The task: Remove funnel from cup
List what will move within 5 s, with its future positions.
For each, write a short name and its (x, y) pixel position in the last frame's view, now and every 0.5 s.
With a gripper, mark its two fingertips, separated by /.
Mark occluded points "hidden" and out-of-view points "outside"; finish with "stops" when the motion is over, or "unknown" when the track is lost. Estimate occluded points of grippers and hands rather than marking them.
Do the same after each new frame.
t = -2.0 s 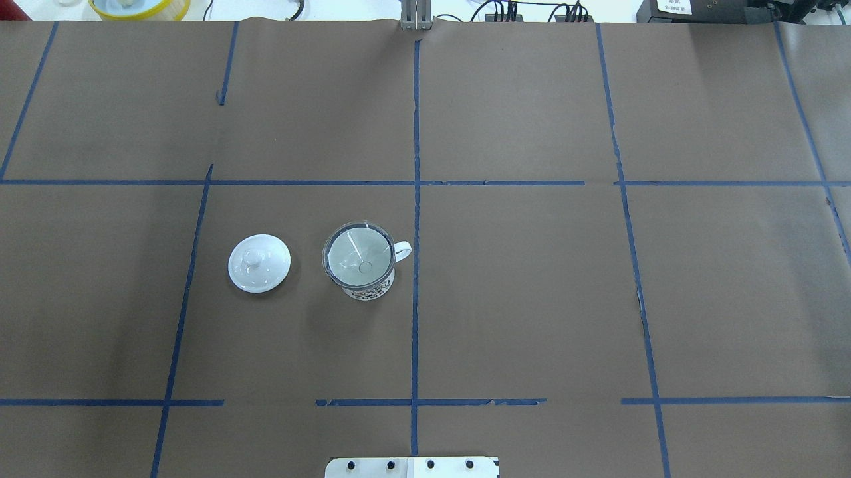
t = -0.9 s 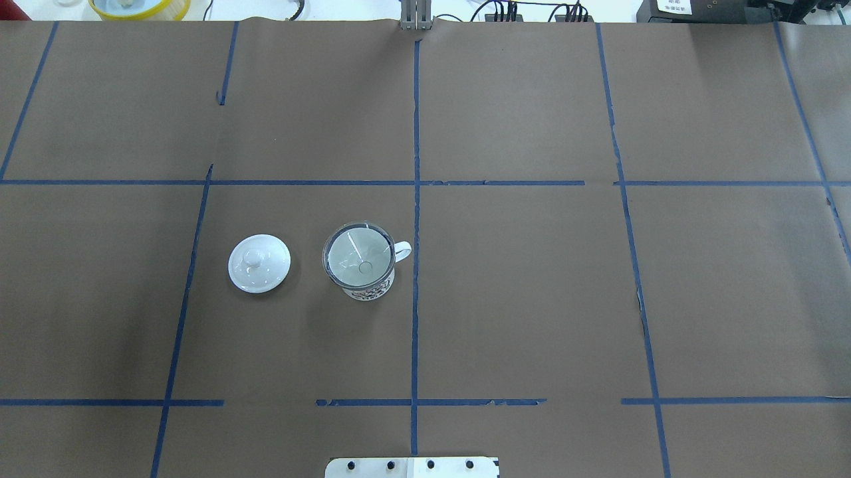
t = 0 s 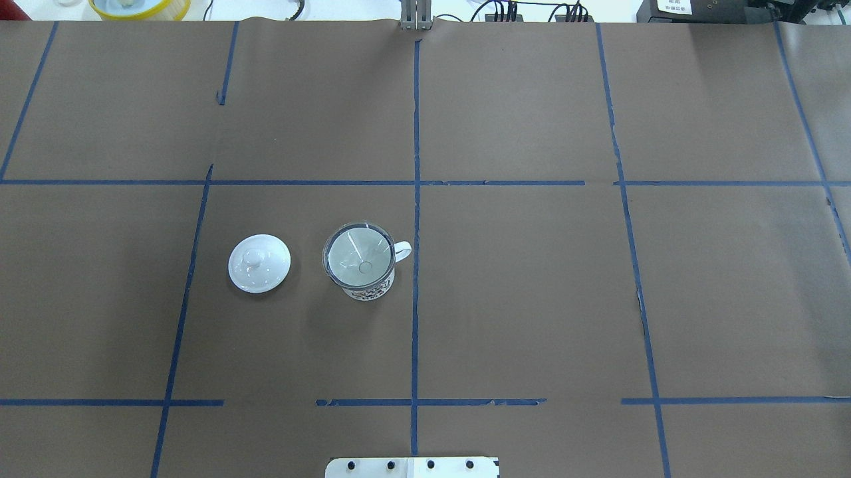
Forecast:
robot's left gripper: outside (24, 63)/(72, 74) (198, 136)/(250, 127) (294, 196)/(350, 179) (351, 223)/(399, 206) (367, 245)/(406, 233) (376, 250)/(408, 240) (381, 248)/(410, 240) (381, 248)/(409, 241) (397, 245)/(398, 244) (400, 241)/(402, 241)

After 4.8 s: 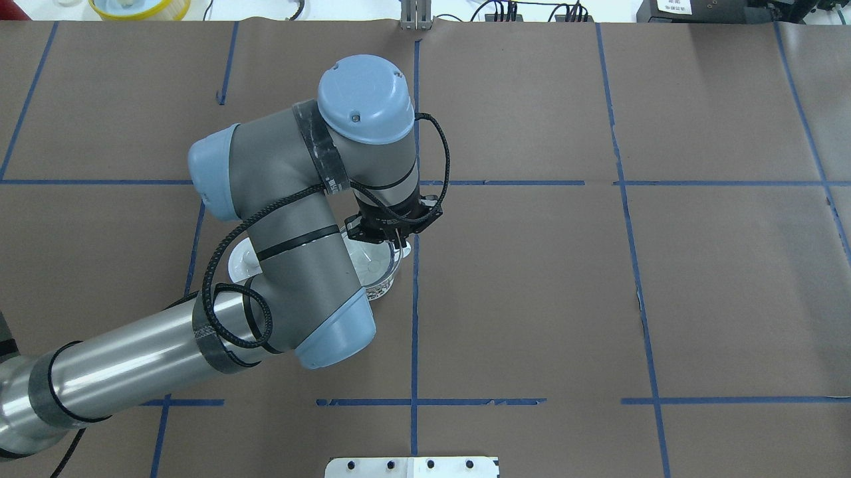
clear glass funnel: (363, 255) (358, 229) (341, 173) (326, 89) (297, 64) (278, 88) (277, 100) (276, 108) stops
robot's left gripper: (399, 243)/(401, 242) (394, 215)/(396, 215) (368, 122)/(370, 121) (334, 49)/(335, 47) (292, 28)/(292, 26) (272, 58)/(272, 56) (270, 73)/(270, 71) (271, 83)/(271, 81) (278, 81)/(281, 54) (250, 100)/(279, 56) (211, 143)/(268, 126)

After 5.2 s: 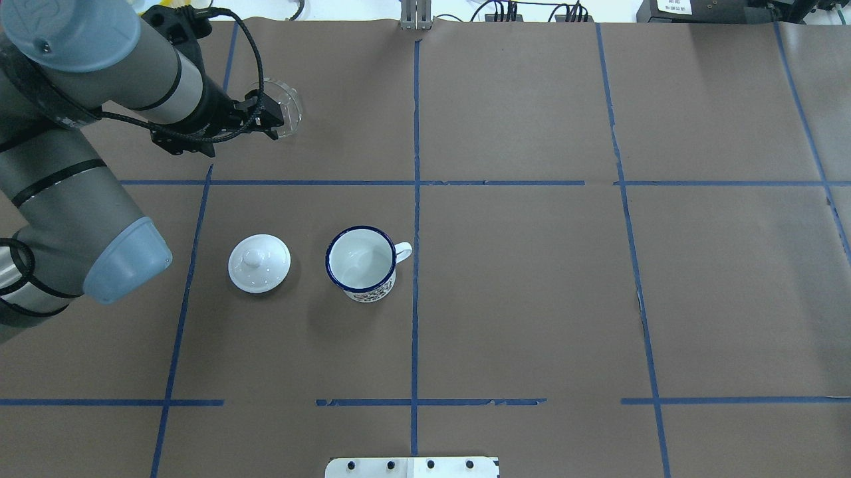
white cup lid: (259, 263) (259, 263) (259, 263) (259, 263) (259, 263) (259, 263) (259, 263) (260, 261) (261, 256) (276, 248) (305, 244)
robot's left gripper: (232, 156)/(289, 142) (250, 189)/(305, 177) (247, 240)/(299, 233) (233, 252)/(285, 249) (228, 254)/(279, 252) (231, 255)/(278, 253) (234, 256)/(276, 254) (247, 255)/(269, 254) (247, 248)/(266, 247) (256, 240)/(279, 238) (317, 219)/(339, 214)

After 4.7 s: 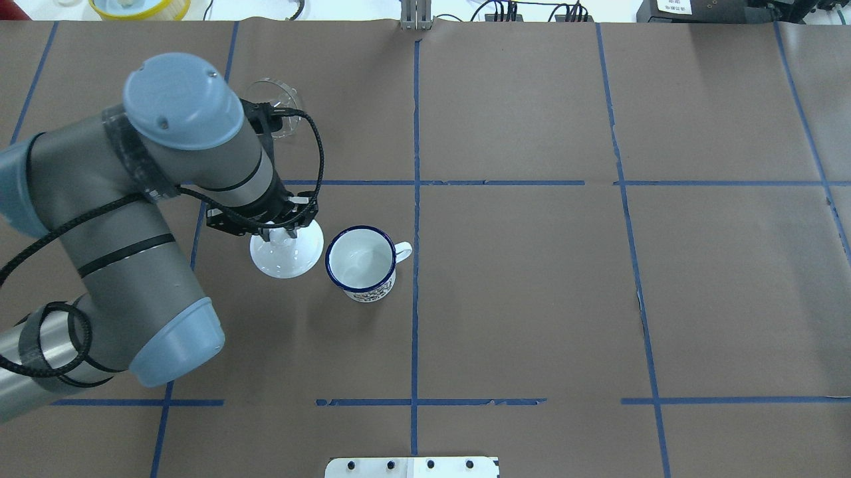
white cup lid: (286, 244) (313, 244) (341, 243) (355, 251) (357, 257) stops
robot's left gripper: (274, 234)/(297, 231) (327, 220)/(349, 215) (340, 239)/(361, 234) (343, 243)/(364, 238) (345, 246)/(366, 241) (345, 251)/(366, 247) (346, 251)/(368, 246) (323, 246)/(381, 235) (229, 181)/(291, 179) (27, 97)/(89, 112) outside

